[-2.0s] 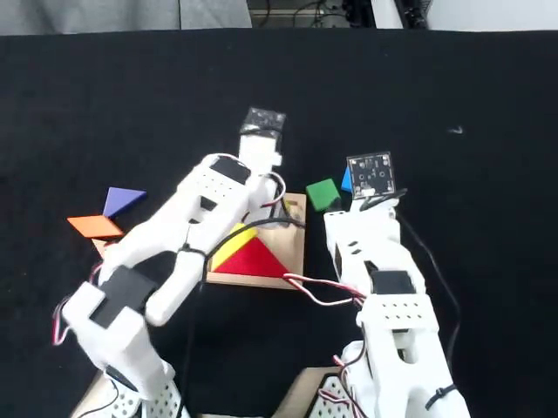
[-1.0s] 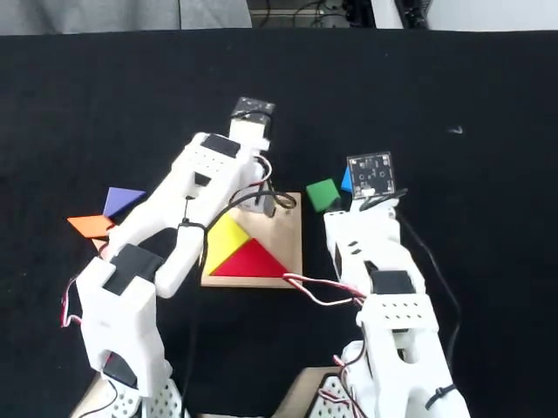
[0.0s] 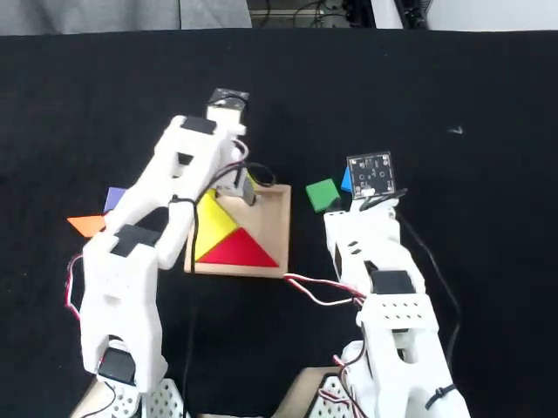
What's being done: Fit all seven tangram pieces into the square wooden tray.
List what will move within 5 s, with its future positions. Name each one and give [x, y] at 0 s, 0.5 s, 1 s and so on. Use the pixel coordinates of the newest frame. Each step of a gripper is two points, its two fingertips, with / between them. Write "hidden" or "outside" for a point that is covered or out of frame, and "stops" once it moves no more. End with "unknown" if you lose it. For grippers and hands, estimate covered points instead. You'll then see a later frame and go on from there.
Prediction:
large yellow triangle: [212, 226] [207, 226] [202, 226] stops
orange parallelogram: [95, 226] [95, 226] [95, 226] [95, 226] [95, 226] [95, 226] [95, 226] [96, 227] [97, 227] [105, 224] [149, 219]
small tan triangle: hidden hidden [109, 250] [109, 250] [109, 250] [109, 250] [109, 250] [108, 252] [105, 256] [101, 259] [101, 259]
left gripper: [253, 205]/[214, 197] [207, 191]/[161, 192] [162, 177]/[108, 187] [145, 197]/[94, 204] [135, 224]/[88, 226] [122, 236]/[81, 233] [116, 233]/[78, 225] [114, 238]/[82, 222] [107, 243]/[85, 220] [109, 244]/[92, 219] [159, 233]/[141, 215]

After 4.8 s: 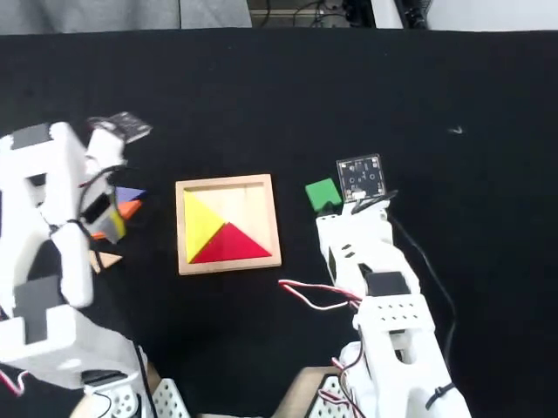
orange parallelogram: [114, 220] [202, 216] [254, 224] [305, 232] [336, 237] [336, 237] [336, 237] [335, 237] [334, 238] [344, 241] [357, 245]
left gripper: [119, 239]/[103, 217] [219, 223]/[197, 212] [264, 210]/[233, 203] [309, 197]/[268, 194] [286, 179]/[229, 184] [179, 172]/[104, 188] [146, 219]/[88, 246] [143, 223]/[96, 265] stops
right gripper: [343, 259]/[358, 258] [362, 257]/[378, 257] [380, 257]/[395, 259] [399, 256]/[413, 261] [387, 253]/[403, 256] [339, 246]/[362, 243] [331, 241]/[358, 235] [323, 238]/[353, 234] [321, 241]/[348, 236] [332, 241]/[357, 238] [346, 241]/[370, 240]

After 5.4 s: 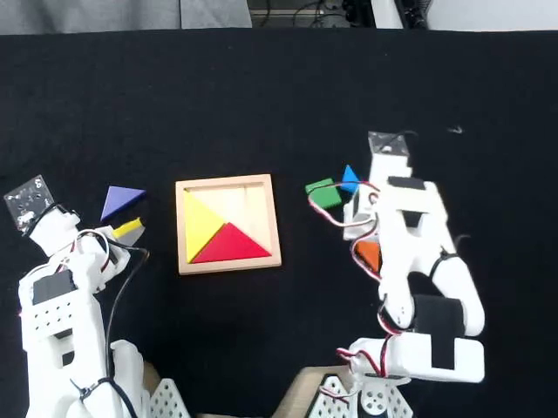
orange parallelogram: [368, 247] [367, 246] [362, 243] [344, 217] [272, 207] [262, 220] [261, 223] stops
right gripper: [357, 241]/[380, 242] [355, 239]/[378, 239] [350, 239]/[374, 239] [332, 220]/[355, 215] [261, 218]/[283, 208] [249, 227]/[271, 217] [247, 229]/[271, 219] [245, 228]/[270, 219] [242, 216]/[266, 207] [241, 209]/[263, 199] [243, 208]/[262, 199]

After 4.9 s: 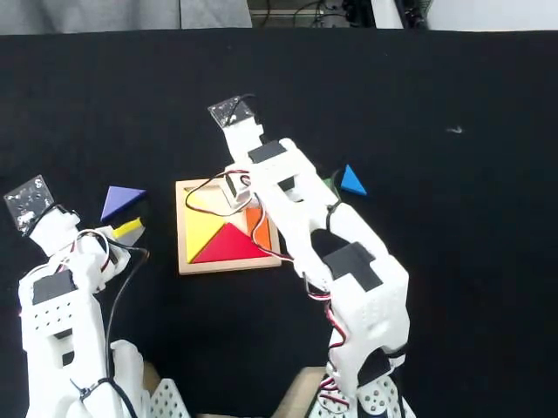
green square: [323, 195] hidden [323, 195] [323, 195] hidden hidden hidden hidden [324, 198] [324, 200] [314, 202]
left gripper: [144, 225]/[96, 266] [144, 225]/[96, 266] [132, 206]/[77, 248] [148, 196]/[84, 209] [136, 202]/[78, 210] [133, 220]/[77, 241] [133, 226]/[78, 259] stops
right gripper: [242, 209]/[262, 199] [248, 205]/[266, 196] [288, 190]/[310, 184] [306, 188]/[332, 185] [285, 200]/[310, 192] [262, 214]/[284, 204] [254, 219]/[275, 208] [271, 210]/[295, 201] [294, 199]/[323, 192] [301, 199]/[332, 193] [298, 201]/[329, 194]

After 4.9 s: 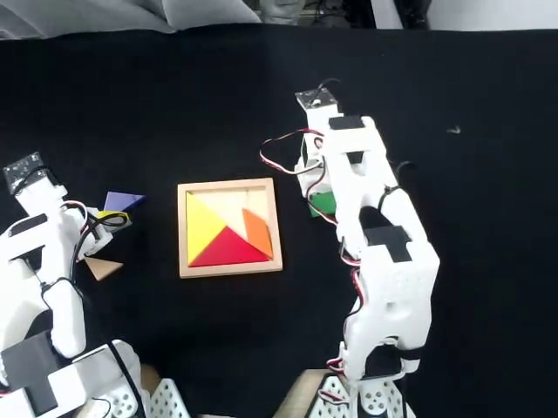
green square: [323, 201] [278, 207] [239, 210] [227, 202] stops
right gripper: [307, 199]/[338, 193] [263, 210]/[291, 198] [225, 217]/[250, 200] [214, 211]/[240, 192] [210, 211]/[237, 193] [207, 214]/[237, 193] [207, 211]/[238, 190] [220, 199]/[246, 183] [236, 190]/[257, 179] [237, 190]/[257, 179] [243, 176]/[263, 166]

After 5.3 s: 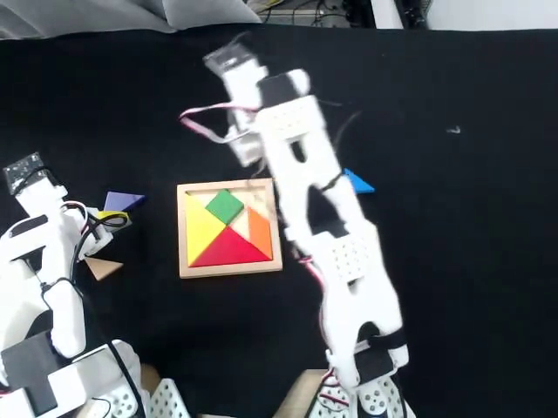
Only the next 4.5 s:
left gripper: [132, 222]/[77, 258] [132, 222]/[77, 258] [136, 225]/[80, 260] [139, 226]/[83, 261] [127, 239]/[67, 264] [126, 263]/[65, 275] [124, 276]/[72, 277] [112, 281]/[76, 270] [123, 279]/[82, 268] [131, 277]/[73, 282]
right gripper: [247, 165]/[268, 157] [280, 170]/[301, 164] [303, 206]/[325, 200] [311, 229]/[333, 223] stops

